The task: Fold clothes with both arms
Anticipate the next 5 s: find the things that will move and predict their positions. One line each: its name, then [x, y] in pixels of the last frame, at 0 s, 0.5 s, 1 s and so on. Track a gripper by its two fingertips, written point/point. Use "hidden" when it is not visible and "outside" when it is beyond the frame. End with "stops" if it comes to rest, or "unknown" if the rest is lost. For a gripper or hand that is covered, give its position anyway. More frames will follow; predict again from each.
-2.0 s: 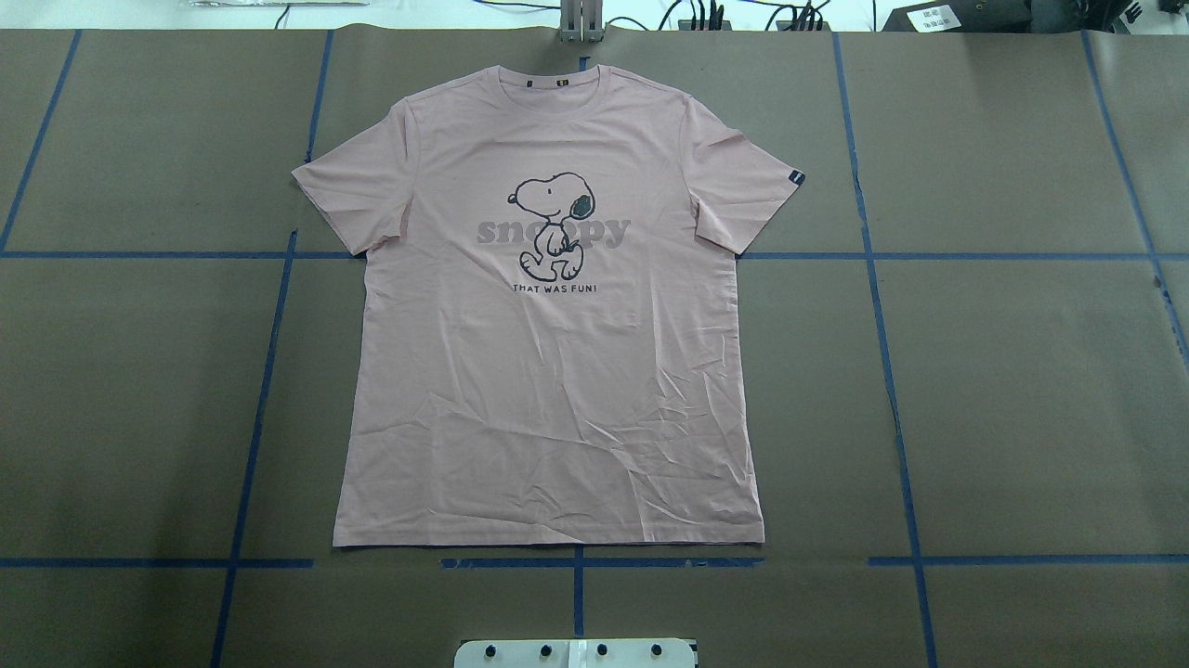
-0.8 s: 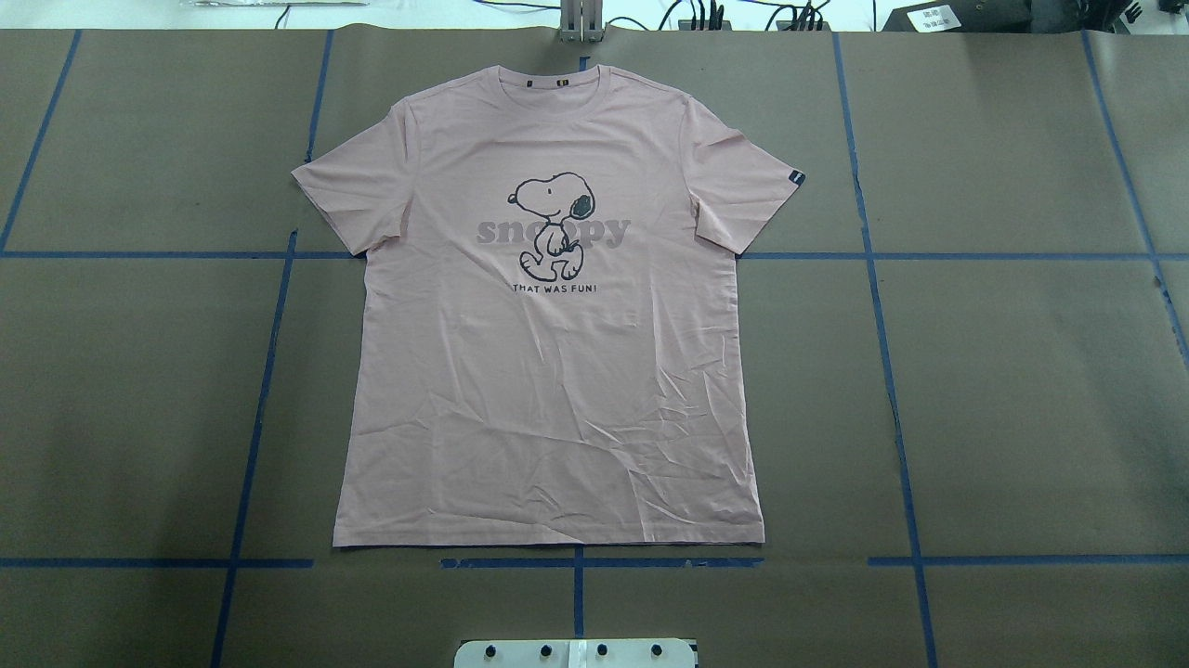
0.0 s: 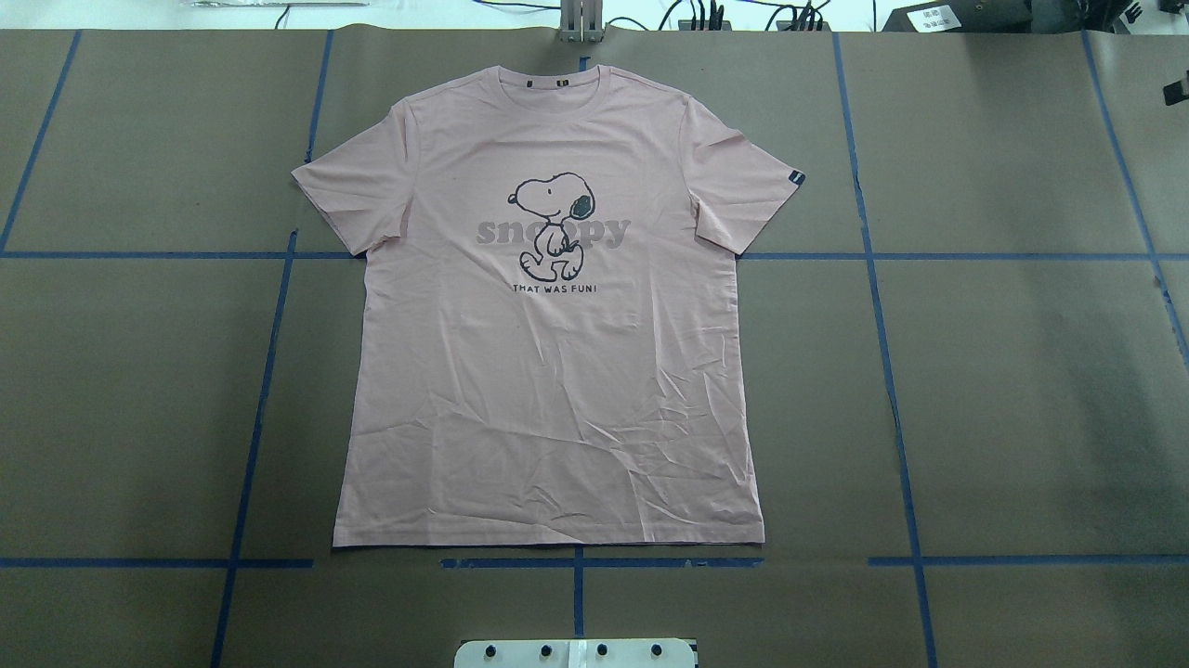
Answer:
robot's left gripper: outside outside outside/[52, 80] [11, 54]/[65, 88] stops
robot's right gripper: [1161, 99]/outside [946, 97]/[1009, 91] [814, 118]/[874, 119] [781, 153]/[822, 154] [781, 162]/[816, 164] [781, 166]/[815, 168] [778, 172]/[812, 174] [784, 175]/[801, 176] [774, 159]/[775, 160] [697, 144]/[699, 144] [645, 146]/[647, 146]

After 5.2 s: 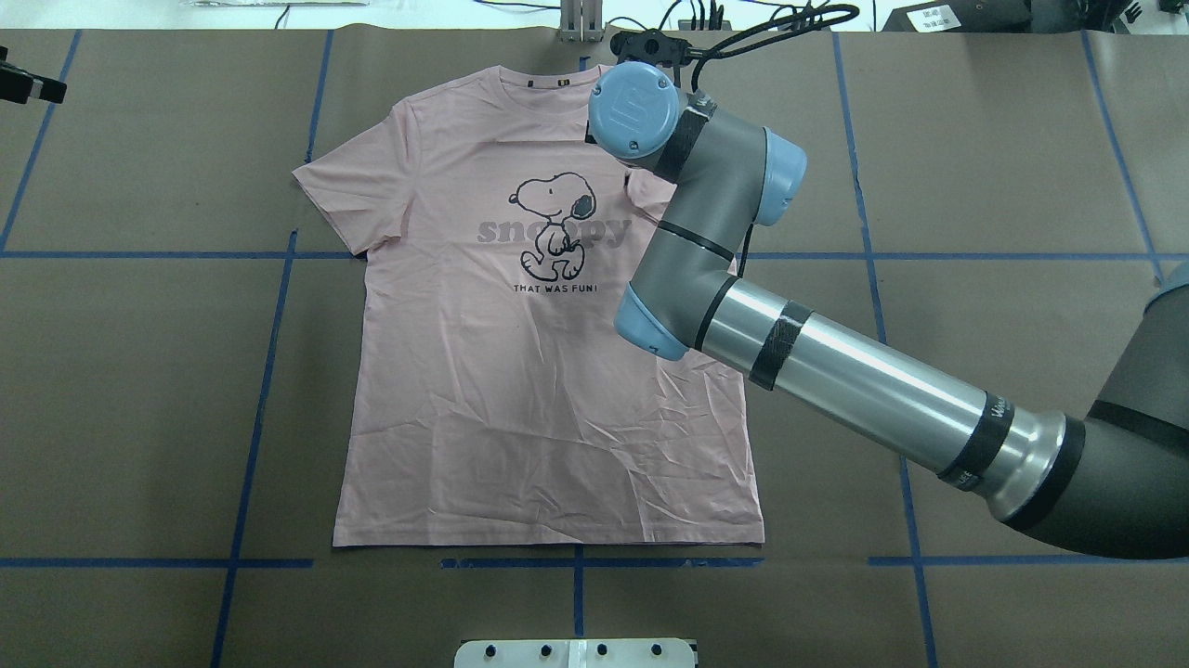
robot's left gripper: [10, 58]/[63, 93] [50, 71]/[106, 102] [170, 99]/[227, 113] [246, 124]/[296, 130] [273, 147]/[314, 150] [282, 160]/[317, 163] [294, 173]/[322, 176] [312, 173]/[313, 173] [340, 147]/[341, 147] [401, 148]/[402, 148] [427, 158]/[431, 158]
robot's right gripper: [638, 146]/[647, 147] [623, 117]/[685, 120] [761, 61]/[828, 54] [874, 64]/[938, 52] [884, 69]/[947, 58] stops

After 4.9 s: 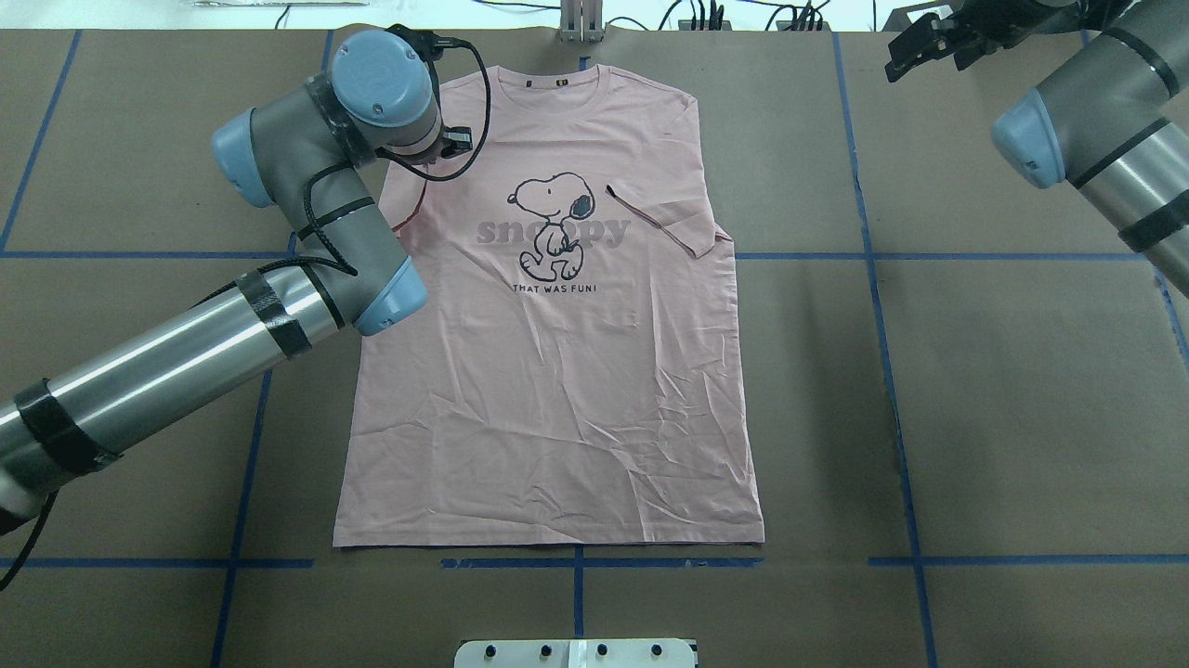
robot's left gripper: [426, 157]/[428, 157] [424, 154]/[468, 155] [393, 191]/[463, 197] [370, 292]/[441, 294] [350, 432]/[420, 425] [348, 510]/[397, 503] [334, 518]/[382, 511] [328, 522]/[375, 516] [353, 523]/[359, 522] [361, 523]/[363, 523] [369, 525]/[371, 524]
robot's right gripper: [889, 75]/[953, 64] [874, 63]/[938, 51] [818, 134]/[887, 131] [764, 328]/[837, 337] [727, 483]/[802, 496] [723, 509]/[798, 520] [723, 509]/[798, 520] [723, 511]/[798, 521] [724, 511]/[799, 521] [730, 509]/[801, 518] [739, 513]/[790, 523]

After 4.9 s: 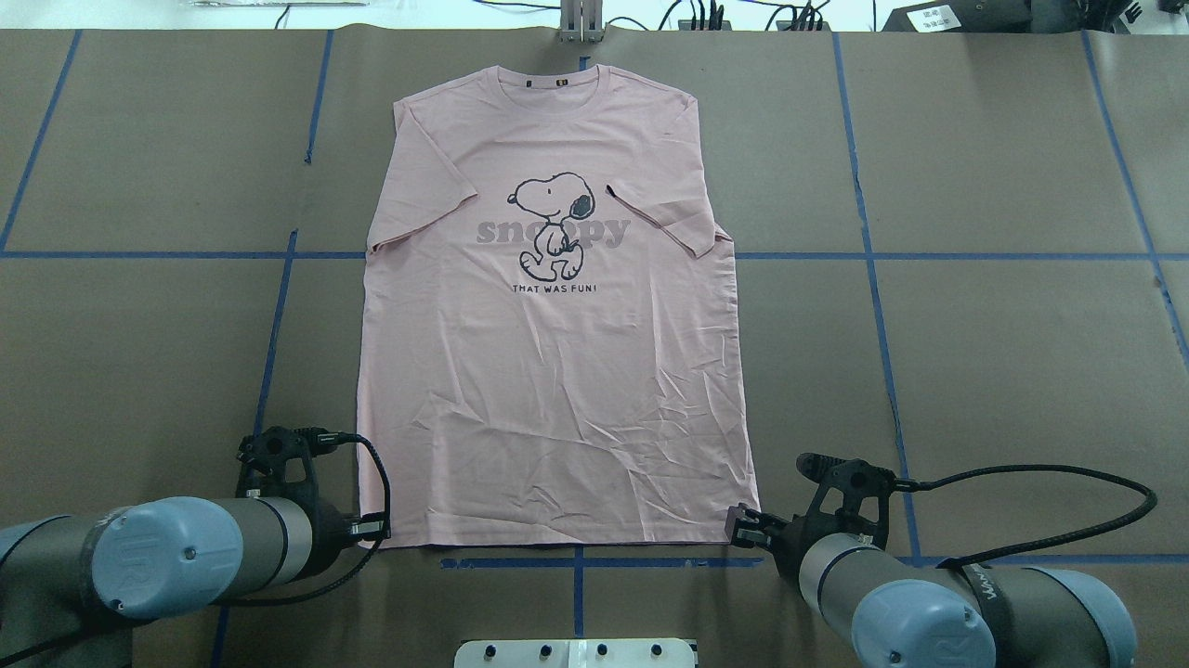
pink Snoopy T-shirt: [554, 314] [555, 314] [556, 314] [556, 314] [556, 314] [564, 322] [587, 389] [581, 369] [573, 332] [568, 307] [565, 294]
robot's left gripper: [368, 525]/[369, 524] [371, 524]/[373, 524] [372, 524]/[373, 524] [373, 524]/[374, 524] [376, 524]/[377, 524] [389, 528]/[390, 528] [373, 529]/[375, 529] [374, 463]/[376, 463] [372, 343]/[374, 343] [353, 249]/[355, 249] [369, 204]/[370, 204]
robot's right gripper: [738, 510]/[795, 522] [726, 515]/[774, 525] [728, 519]/[771, 527] [730, 521]/[768, 528] [745, 522]/[747, 523] [761, 511]/[762, 512] [846, 516]/[848, 517] [821, 469]/[823, 469] [771, 312]/[772, 312] [750, 222]/[751, 222] [718, 162]/[719, 162]

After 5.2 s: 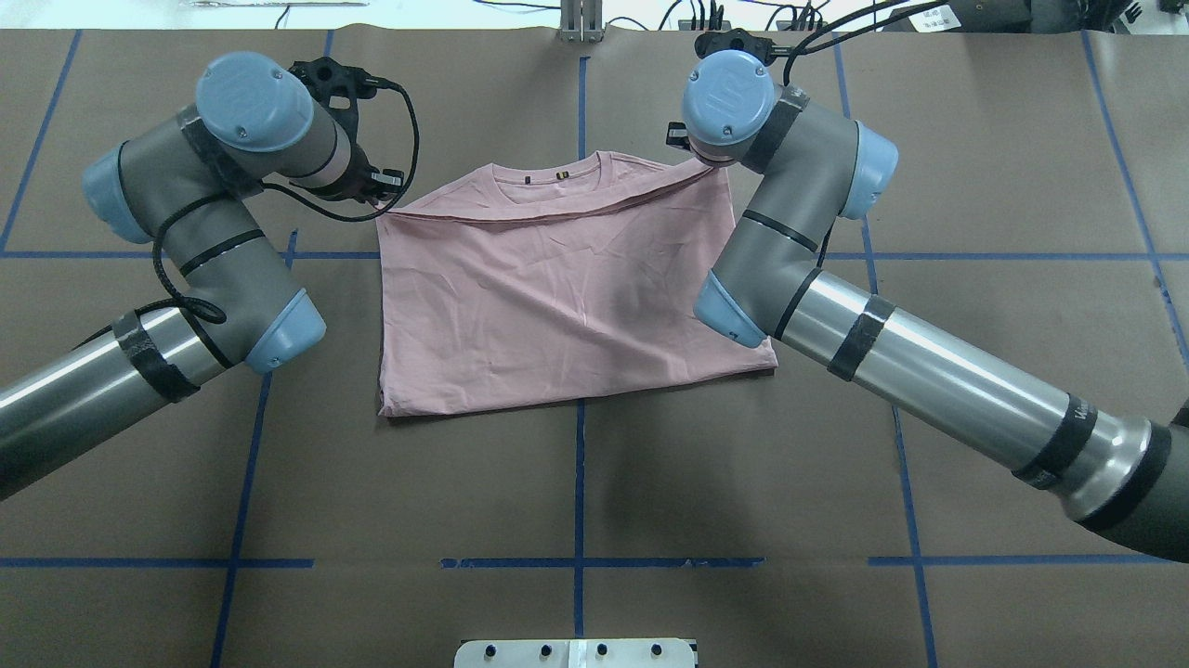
pink Snoopy T-shirt: [565, 289] [566, 289] [566, 289] [567, 289] [567, 289] [567, 289] [525, 283] [478, 258] [440, 224] [430, 214] [429, 215]
robot's left gripper: [366, 196]/[375, 197] [331, 164]/[387, 176] [318, 237]/[385, 248] [367, 358]/[422, 359] [382, 389]/[426, 389] [396, 402]/[400, 402] [329, 348]/[329, 348] [275, 191]/[276, 191] [296, 84]/[296, 84] [269, 69]/[299, 80] [241, 57]/[301, 80]
robot's right gripper: [716, 152]/[718, 152] [701, 136]/[752, 139] [703, 139]/[769, 140] [706, 140]/[772, 141] [708, 141]/[774, 142] [709, 141]/[775, 142] [707, 140]/[773, 141] [706, 140]/[772, 142] [706, 138]/[772, 140] [675, 134]/[741, 144] [576, 170]/[626, 187]

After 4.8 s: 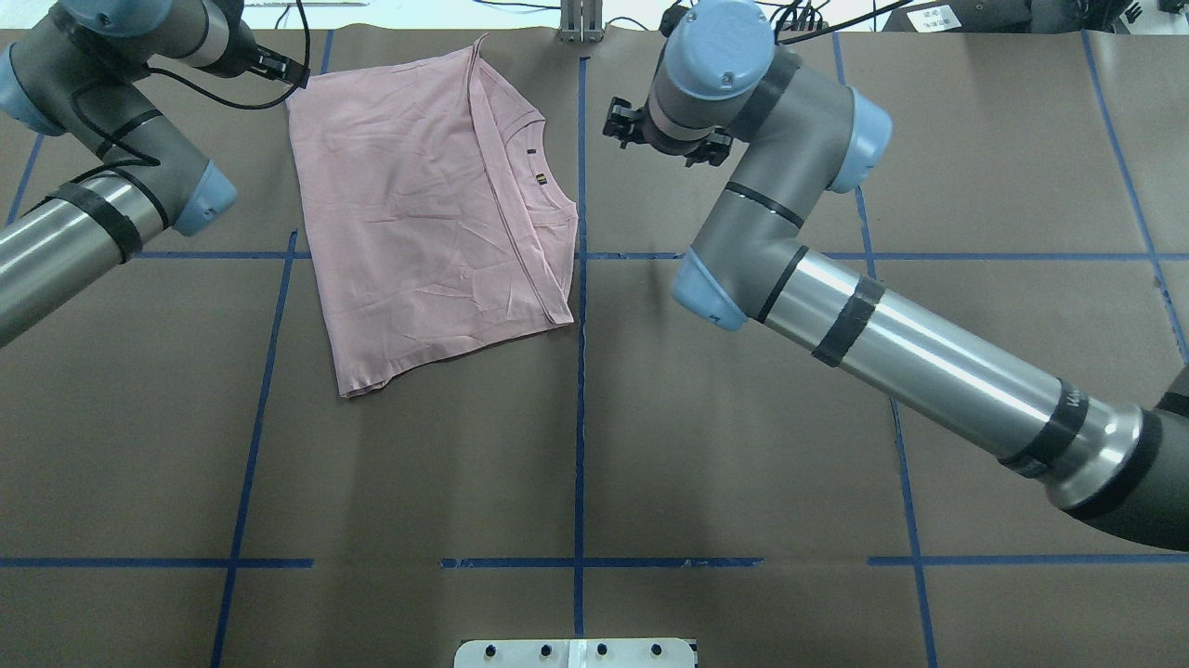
pink Snoopy T-shirt: [429, 215] [429, 215] [429, 215] [429, 215] [429, 215] [429, 215] [433, 218] [438, 224] [506, 282] [538, 331] [543, 347]
robot's left gripper: [249, 60]/[301, 80] [242, 56]/[301, 79] [242, 56]/[302, 79] [239, 59]/[299, 82] [239, 59]/[299, 82] [240, 59]/[300, 83] [241, 59]/[301, 83] [242, 59]/[302, 83] [246, 56]/[306, 80] [259, 59]/[319, 82] [318, 139]/[377, 148]
robot's right gripper: [620, 145]/[680, 162] [543, 201]/[587, 215] [526, 245]/[564, 256] [534, 262]/[565, 270] [537, 271]/[567, 279] [539, 275]/[569, 283] [555, 279]/[558, 279] [565, 280]/[567, 280] [636, 340]/[638, 341] [654, 435]/[656, 435] [649, 455]/[651, 455]

